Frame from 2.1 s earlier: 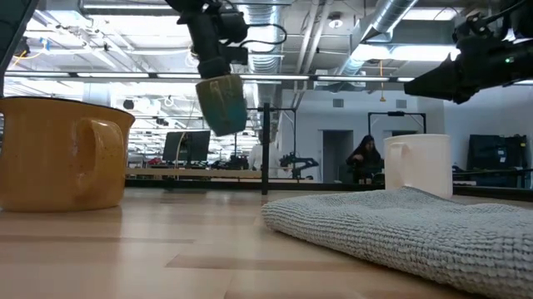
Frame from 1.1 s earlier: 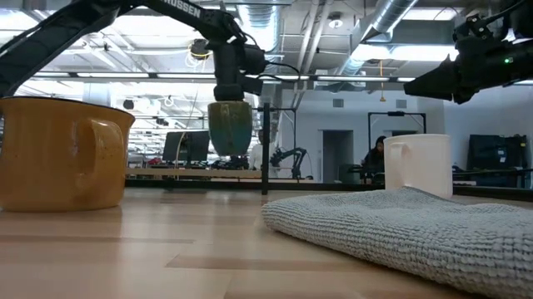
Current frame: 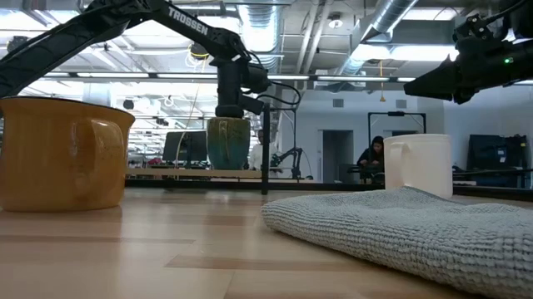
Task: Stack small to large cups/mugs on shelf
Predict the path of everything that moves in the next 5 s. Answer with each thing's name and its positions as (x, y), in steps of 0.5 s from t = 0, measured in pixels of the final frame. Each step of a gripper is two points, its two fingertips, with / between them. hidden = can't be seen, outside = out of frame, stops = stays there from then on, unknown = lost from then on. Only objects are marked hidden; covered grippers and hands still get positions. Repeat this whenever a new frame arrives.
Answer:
robot's left gripper: (229, 147)/(229, 148) (230, 145)/(229, 145) (228, 126)/(229, 125) (230, 103)/(231, 102) (228, 48)/(228, 43) (217, 13)/(217, 7) outside outside outside (152, 75)/(149, 71) (154, 85)/(152, 80)

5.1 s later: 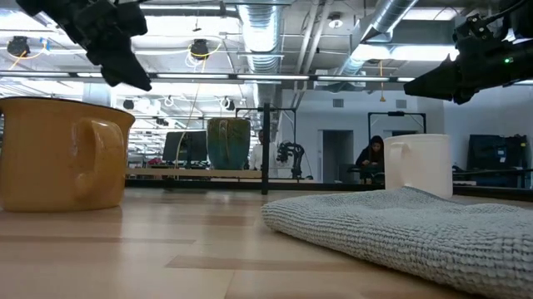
large orange mug: (63, 154) (63, 154) (63, 154) (63, 154) (63, 154) (63, 154) (63, 154) (63, 154) (63, 154) (62, 154) (39, 153)
robot's left gripper: (150, 87)/(149, 83) (140, 85)/(137, 77) (133, 94)/(130, 82) (117, 115)/(111, 103) (106, 111)/(103, 96) (87, 117)/(82, 105) (78, 123)/(72, 111) (81, 125)/(75, 115) (78, 135)/(73, 126) (63, 159)/(55, 156) (66, 158)/(65, 158)

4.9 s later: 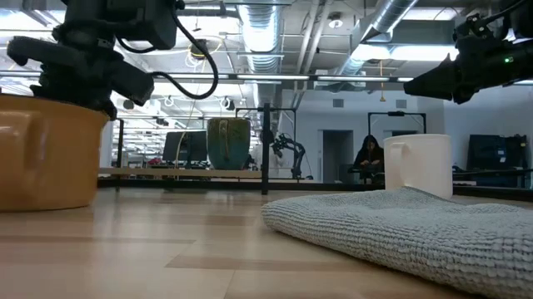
large orange mug: (35, 153) (55, 156) (101, 159) (132, 123) (152, 106) (164, 123) (168, 130) (172, 138) (176, 145) stops
robot's left gripper: (60, 158)/(60, 157) (86, 160)/(85, 160) (120, 158)/(119, 157) (142, 125)/(142, 124) (156, 103)/(156, 103) (168, 117)/(168, 117) (176, 129)/(176, 129) (177, 132)/(177, 132) (182, 140)/(181, 140) (184, 142)/(183, 142) (185, 142)/(185, 142)

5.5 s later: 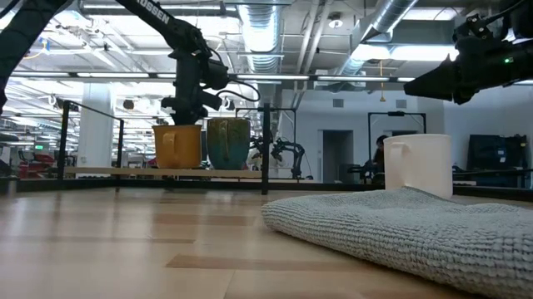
robot's left gripper: (187, 142)/(187, 142) (187, 149)/(186, 149) (190, 150)/(188, 150) (186, 149)/(184, 149) (188, 148)/(187, 148) (189, 148)/(187, 148) (190, 148)/(189, 148) (191, 148)/(189, 148) (187, 148)/(184, 148) (186, 139)/(183, 138) (188, 104)/(187, 104)

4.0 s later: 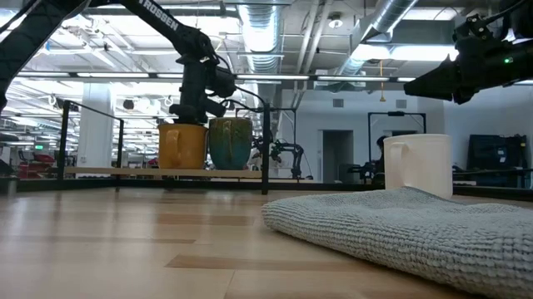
robot's left gripper: (187, 148)/(184, 148) (186, 139)/(183, 138) (188, 104)/(187, 104) (204, 22)/(202, 16) (181, 18)/(180, 12) (177, 54)/(180, 50) (176, 77)/(181, 75) (178, 72)/(183, 70) (179, 74)/(182, 72) (178, 81)/(180, 78) (173, 86)/(169, 83)
robot's right gripper: (405, 88)/(407, 91) (405, 88)/(407, 91) (405, 87)/(407, 91) (405, 87)/(407, 91) (405, 87)/(407, 92) (405, 89)/(407, 93) (406, 91)/(407, 95) (406, 91)/(407, 95) (406, 91)/(407, 95) (406, 90)/(407, 94) (414, 106)/(414, 116)

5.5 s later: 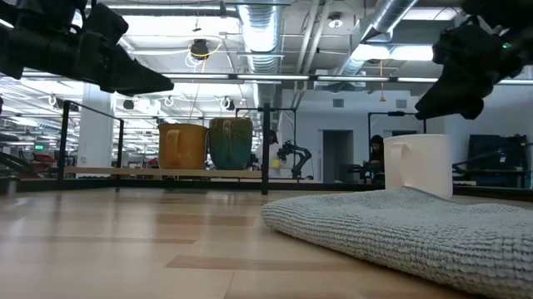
white mug: (418, 167) (418, 167) (418, 167) (399, 158) (380, 149) (300, 131) (224, 117) (188, 115) (188, 133) (192, 147) (192, 152)
robot's left gripper: (173, 84)/(169, 81) (172, 87)/(168, 84) (172, 87)/(168, 84) (171, 91)/(167, 88) (171, 89)/(167, 87) (170, 93)/(167, 91) (169, 98)/(166, 95) (167, 104)/(163, 102) (167, 104)/(163, 101) (166, 107)/(162, 105) (164, 110)/(160, 108)
robot's right gripper: (417, 108)/(417, 117) (408, 122)/(412, 128) (414, 145)/(418, 148) (416, 164)/(418, 165) (378, 149)/(378, 149) (292, 107)/(292, 107) (224, 123)/(224, 123) (182, 114)/(182, 114) (190, 129)/(190, 129) (199, 150)/(199, 151) (192, 150)/(193, 151)

